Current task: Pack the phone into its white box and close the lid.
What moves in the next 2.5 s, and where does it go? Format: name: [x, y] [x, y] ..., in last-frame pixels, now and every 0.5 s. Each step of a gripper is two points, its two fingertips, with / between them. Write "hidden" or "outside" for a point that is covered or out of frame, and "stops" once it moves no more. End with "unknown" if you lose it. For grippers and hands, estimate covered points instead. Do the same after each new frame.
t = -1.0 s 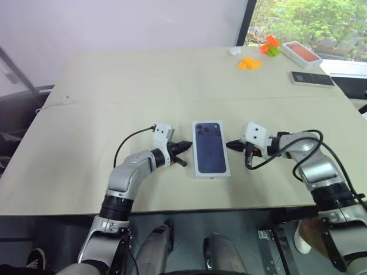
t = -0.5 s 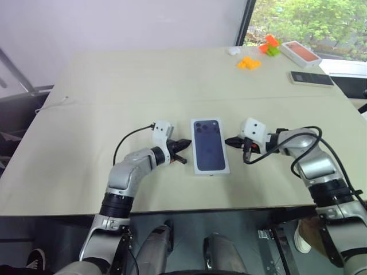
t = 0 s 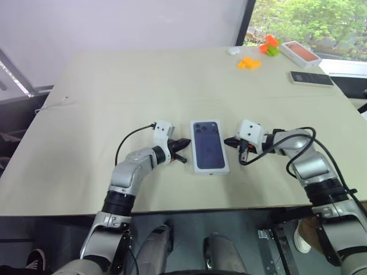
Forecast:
left gripper: [191, 140]/[190, 139] [188, 136]/[187, 135] [204, 139]/[203, 138] [201, 140]/[200, 138] [189, 139]/[181, 133] [167, 131]/[150, 119]
right gripper: [224, 142]/[225, 140] [227, 135]/[228, 134] [212, 144]/[213, 142] [216, 149]/[217, 148] [222, 146]/[226, 137] [225, 134]/[235, 113]

